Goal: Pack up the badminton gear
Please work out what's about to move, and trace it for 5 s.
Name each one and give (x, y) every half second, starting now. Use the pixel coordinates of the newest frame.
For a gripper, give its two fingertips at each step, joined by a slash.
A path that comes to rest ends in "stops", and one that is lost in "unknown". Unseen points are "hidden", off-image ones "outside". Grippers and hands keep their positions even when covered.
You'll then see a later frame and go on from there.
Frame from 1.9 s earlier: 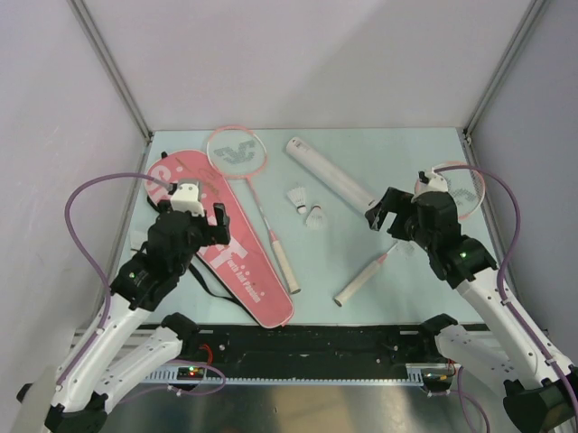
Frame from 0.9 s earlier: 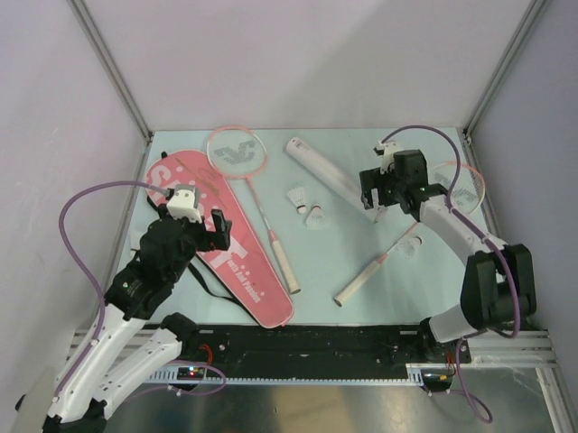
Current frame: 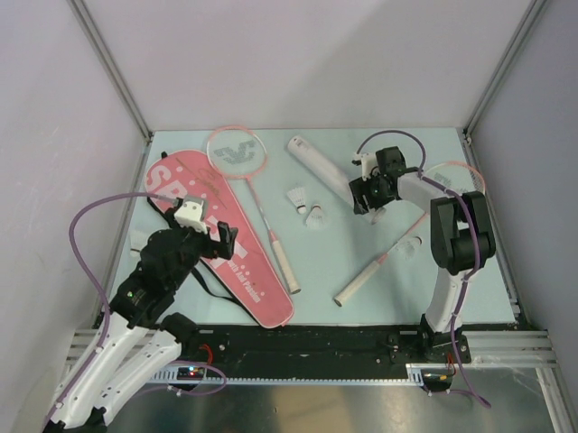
white shuttlecock tube: (336, 178) (342, 180) (347, 188) (353, 196) (352, 196) (352, 196) (350, 186) (322, 177) (268, 197) (248, 236) (245, 246)
clear round tube lid: (379, 215) (383, 211) (385, 221) (390, 231) (390, 232) (392, 230) (388, 203) (362, 164) (312, 164) (288, 201) (286, 211)
robot's left gripper: (205, 219)/(237, 228) (233, 201)/(257, 228) (289, 186)/(296, 219) (334, 176)/(334, 208) (360, 191)/(355, 221) (367, 188)/(363, 213) (361, 169)/(362, 193) (320, 150)/(331, 173) (251, 185)/(269, 206) (247, 226)/(262, 246) (249, 233)/(264, 254)
robot's right gripper: (358, 211)/(373, 203) (359, 202)/(376, 196) (361, 218)/(379, 216) (367, 218)/(386, 217) (365, 219)/(384, 219) (367, 217)/(386, 216) (378, 192)/(402, 193) (388, 180)/(405, 177) (366, 189)/(374, 185) (318, 197)/(324, 195) (294, 205)/(299, 204)

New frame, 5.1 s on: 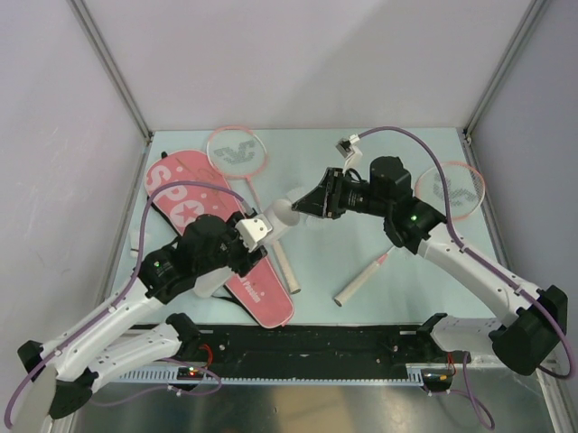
white shuttlecock tube: (246, 247) (245, 250) (242, 252) (237, 253) (237, 253) (238, 253) (237, 253) (236, 253) (236, 253) (238, 252) (241, 247)
clear round tube lid: (286, 212) (288, 213) (322, 197) (356, 190) (364, 220) (364, 220) (364, 220) (364, 220) (364, 220) (364, 220) hidden
white shuttlecock: (410, 245) (410, 245) (410, 245) (410, 245) (410, 245) (410, 245) (410, 245) (410, 245) hidden (358, 199) (325, 209)
robot's right gripper: (293, 206)/(297, 205) (295, 207)/(295, 207) (331, 182)/(331, 182) (364, 189)/(364, 189) (379, 210)/(384, 212) (401, 227)/(415, 227) (404, 238)/(418, 235) (416, 239)/(417, 239) (416, 216)/(416, 216) (360, 195)/(360, 195) (331, 206)/(331, 206)

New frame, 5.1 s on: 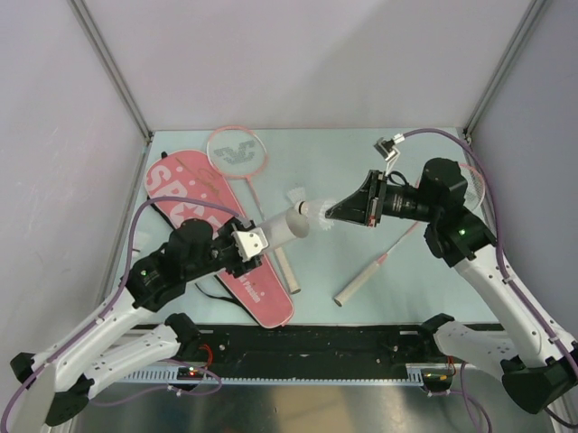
white shuttlecock tube: (242, 246) (244, 249) (242, 247) (240, 244) (230, 244) (215, 245) (213, 245) (214, 244) (222, 243) (233, 243) (237, 243)
white shuttlecock: (316, 212) (309, 227) (301, 226) (293, 225) (277, 221) (256, 216) (251, 213) (252, 212) (264, 215) (279, 222) hidden
white shuttlecock: (315, 217) (315, 217) (315, 217) (315, 217) (315, 217) (315, 217) hidden hidden (326, 181) (339, 204) (320, 217)
robot's left gripper: (252, 231)/(263, 254) (255, 230)/(265, 254) (258, 231)/(266, 256) (255, 229)/(265, 252) (241, 228)/(254, 250) (225, 226)/(242, 246) (222, 224)/(240, 244) (220, 223)/(239, 242) (226, 223)/(243, 243) (238, 224)/(250, 245) (245, 221)/(254, 244)
robot's right gripper: (326, 213)/(326, 213) (319, 230)/(319, 230) (299, 231)/(306, 230) (294, 226)/(307, 224) (328, 202)/(346, 192) (323, 224)/(336, 208) (317, 220)/(327, 206) (321, 211)/(321, 211) (341, 185)/(341, 185) (349, 205)/(349, 205) (342, 223)/(342, 223)

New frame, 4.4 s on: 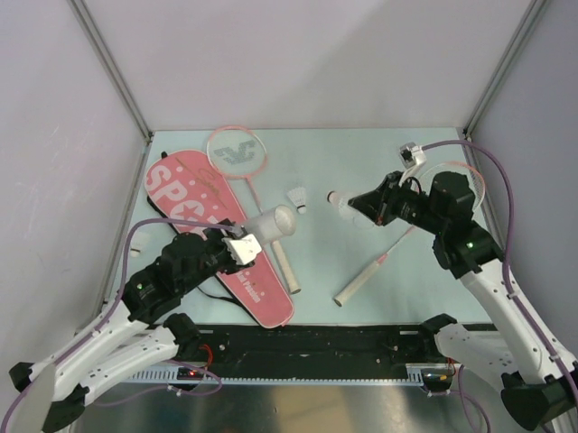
white shuttlecock: (341, 202) (323, 216) (304, 229) (295, 234) (293, 232) (294, 233) (290, 228) (285, 221) (280, 216) (273, 216) (273, 216)
robot's right gripper: (350, 201)/(350, 201) (343, 223)/(343, 223) (313, 230)/(313, 230) (292, 232)/(300, 229) (290, 230)/(301, 227) (304, 221)/(316, 217) (288, 228)/(298, 226) (291, 219)/(304, 216) (313, 174)/(325, 173) (295, 168)/(306, 169) (290, 181)/(300, 183)

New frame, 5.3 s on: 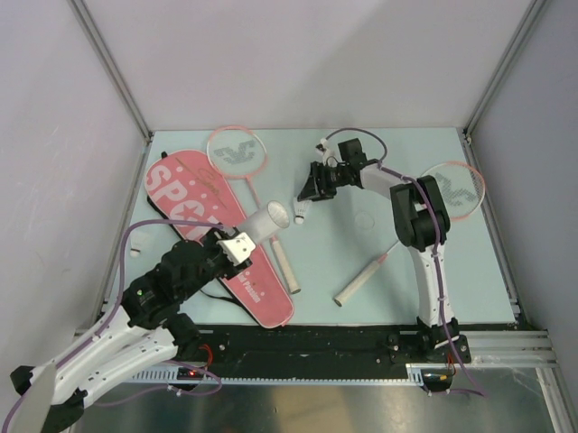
white shuttlecock tube: (230, 243) (232, 243) (232, 243) (232, 243) (236, 244) (243, 249) (245, 250) (246, 250) (247, 248) (255, 233) (265, 222)
white shuttlecock: (275, 216) (276, 216) (276, 216) (276, 216) (281, 220) (289, 227) hidden hidden hidden hidden hidden
white shuttlecock: (301, 209) (305, 214) (304, 216) (319, 193) (330, 184) (317, 220) (296, 232) hidden (294, 227) hidden hidden
robot's left gripper: (233, 231)/(248, 250) (234, 231)/(249, 250) (234, 231)/(249, 250) (234, 231)/(249, 250) (236, 231)/(250, 251) (246, 236)/(258, 257) (252, 238)/(262, 261) (254, 238)/(263, 261) (253, 236)/(263, 258) (259, 219)/(273, 241) (277, 197)/(292, 217)
robot's right gripper: (299, 199)/(306, 200) (310, 206)/(310, 206) (308, 212)/(312, 213) (318, 204)/(318, 204) (339, 189)/(339, 189) (327, 227)/(327, 227) (304, 239)/(304, 239) (294, 243)/(294, 243) (294, 241)/(301, 226) (329, 229)/(345, 201) (294, 244)/(308, 222)

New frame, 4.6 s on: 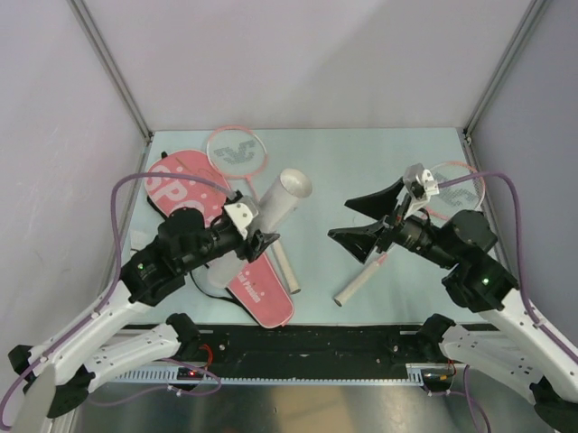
white shuttlecock tube: (258, 227) (268, 219) (277, 214) (284, 212) (332, 195) (340, 202) (340, 208) (338, 212) (337, 211) (331, 213) (321, 218)
white shuttlecock: (138, 242) (138, 242) (138, 242) (138, 242) hidden hidden hidden hidden hidden hidden (198, 172)
robot's left gripper: (265, 213)/(279, 234) (280, 197)/(294, 216) (279, 200)/(291, 217) (247, 195)/(270, 220) (185, 184)/(222, 186) (142, 217)/(166, 195) (130, 235)/(146, 216) (134, 245)/(146, 231) (139, 239)/(139, 239) (139, 205)/(139, 205) (199, 173)/(199, 173)
robot's right gripper: (327, 229)/(344, 202) (282, 250)/(293, 225) (263, 258)/(269, 238) (274, 252)/(278, 235) (312, 232)/(322, 217) (323, 240)/(333, 224) (324, 245)/(333, 230) (320, 249)/(330, 233) (321, 246)/(331, 232) (318, 245)/(330, 231) (320, 244)/(331, 225)

